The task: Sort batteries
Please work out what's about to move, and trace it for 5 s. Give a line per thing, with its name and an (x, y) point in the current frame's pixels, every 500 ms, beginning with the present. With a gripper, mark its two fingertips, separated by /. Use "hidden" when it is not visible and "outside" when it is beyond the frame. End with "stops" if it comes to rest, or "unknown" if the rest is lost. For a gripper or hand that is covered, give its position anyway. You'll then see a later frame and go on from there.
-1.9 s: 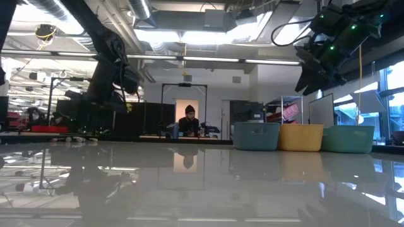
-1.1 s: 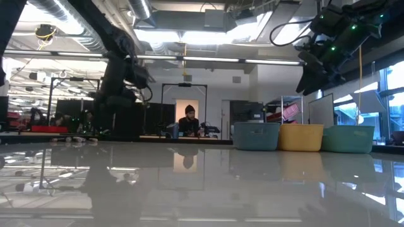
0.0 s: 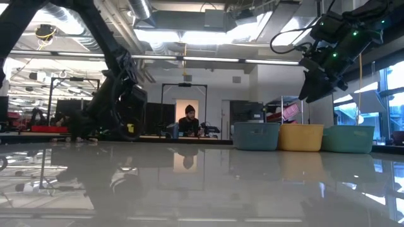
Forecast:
black and copper battery: (78, 139) (78, 139) (82, 139) (100, 137) (155, 121) (215, 73) (258, 79) (280, 108) (285, 122) hidden hidden
robot's left gripper: (82, 135)/(74, 136) (79, 141)/(73, 141) (81, 142)/(80, 142) (95, 143)/(93, 143) (152, 126)/(151, 126) (218, 72)/(218, 71) (256, 79)/(256, 78) (283, 109)/(284, 107) (283, 118)/(285, 116) (284, 115)/(290, 108) (266, 80)/(272, 74)
robot's right gripper: (300, 100)/(307, 103) (299, 99)/(306, 103) (298, 98)/(305, 102) (293, 91)/(300, 96) (288, 86)/(294, 92) (275, 55)/(275, 66) (284, 81)/(288, 87) (299, 84)/(305, 89) (304, 67)/(311, 72) stops

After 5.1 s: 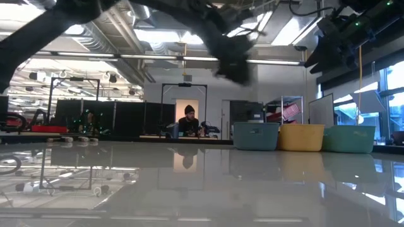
robot's left gripper: (249, 85)/(254, 81) (148, 99)/(149, 101) (98, 118)/(97, 119) (80, 124)/(82, 128) (82, 130)/(88, 134) (87, 132)/(96, 136) (91, 133)/(98, 136) (101, 124)/(100, 125) (82, 130)/(76, 130) (87, 133)/(81, 134) (81, 141)/(75, 142)
robot's right gripper: (305, 67)/(310, 73) (303, 66)/(309, 72) (305, 69)/(310, 75) (297, 63)/(302, 69) (292, 70)/(297, 77) (293, 71)/(297, 77) (298, 77)/(301, 82) (295, 74)/(299, 79) stops

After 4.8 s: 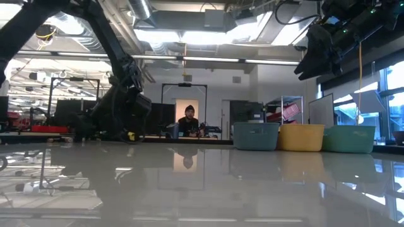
dark battery: (83, 139) (87, 139) (90, 139) (133, 134) (184, 93) (243, 28) (253, 21) (254, 25) (259, 35) (258, 39) (256, 43)
copper-tipped battery: (95, 140) (107, 140) (118, 141) stops
robot's left gripper: (83, 140)/(77, 141) (79, 142)/(78, 142) (93, 142)/(91, 142) (138, 133)/(137, 133) (187, 92)/(186, 90) (243, 19)/(242, 17) (251, 12)/(251, 10) (252, 17)/(252, 15) (257, 27)/(257, 25) (256, 33)/(257, 31) (256, 37)/(256, 35)
robot's right gripper: (295, 74)/(299, 80) (295, 73)/(299, 79) (295, 73)/(299, 79) (295, 73)/(299, 79) (294, 72)/(298, 78) (285, 42)/(283, 54) (264, 27)/(259, 38) (258, 26)/(251, 42) (256, 32)/(251, 48) (252, 39)/(249, 50) (252, 43)/(250, 47)

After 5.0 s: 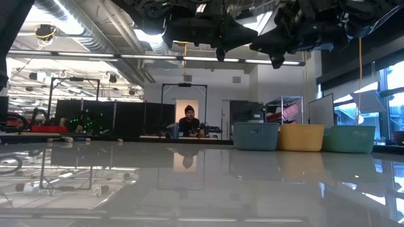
dark battery: (256, 43) (256, 52) (288, 80) (315, 111) hidden hidden hidden hidden hidden hidden hidden
robot's left gripper: (256, 37)/(256, 35) (253, 48)/(255, 42) (228, 74)/(233, 65) (210, 95)/(214, 90) (195, 106)/(199, 101) (187, 111)/(191, 107) (155, 116)/(162, 118) (124, 117)/(126, 119) (96, 125)/(90, 127) (79, 128)/(73, 129) (69, 134)/(60, 135)
robot's right gripper: (252, 43)/(250, 47) (252, 51)/(252, 54) (282, 84)/(283, 85) (319, 117)/(322, 117) (331, 140)/(333, 140) (320, 139)/(331, 138) (311, 116)/(320, 116) (297, 101)/(304, 103) (291, 97)/(298, 100) (296, 100)/(303, 103) (297, 101)/(304, 104)

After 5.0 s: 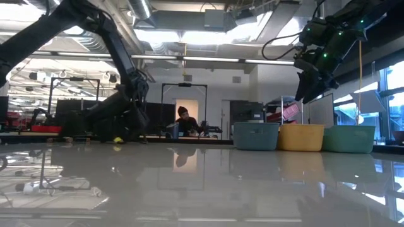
black and copper battery: (67, 139) (70, 139) (73, 139) (76, 139) (124, 123) (208, 52) (241, 36) (249, 32) (247, 39) (251, 49) (251, 50)
robot's left gripper: (69, 134)/(60, 135) (79, 141)/(69, 141) (75, 143)/(71, 143) (78, 141)/(76, 141) (124, 123)/(123, 122) (207, 52)/(207, 50) (237, 32)/(237, 30) (245, 30)/(244, 27) (245, 34)/(245, 31) (248, 45)/(248, 43) (249, 44)/(249, 41)
robot's right gripper: (297, 101)/(304, 104) (297, 101)/(304, 104) (298, 101)/(305, 105) (297, 101)/(304, 104) (279, 82)/(283, 91) (262, 52)/(262, 64) (254, 41)/(252, 53) (255, 35)/(251, 49) (252, 41)/(248, 55) (252, 38)/(247, 52) (247, 51)/(245, 61)

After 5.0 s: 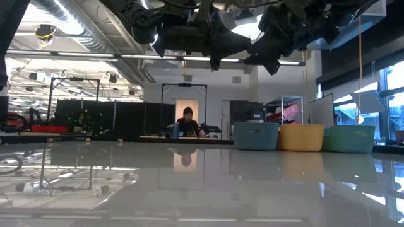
black and copper battery: (251, 50) (248, 55) (249, 58) (256, 66) (291, 93) hidden hidden hidden hidden hidden hidden
robot's left gripper: (249, 44)/(249, 41) (247, 52)/(247, 49) (247, 55)/(247, 50) (239, 67)/(242, 56) (208, 89)/(212, 79) (201, 98)/(206, 90) (196, 105)/(202, 97) stops
robot's right gripper: (247, 51)/(245, 61) (246, 56)/(245, 61) (246, 57)/(245, 60) (253, 71)/(252, 74) (301, 106)/(303, 107) (326, 121)/(329, 121) (335, 135)/(337, 135) (335, 145)/(338, 145) (334, 145)/(338, 145) (325, 135)/(332, 135) (316, 126)/(324, 127)

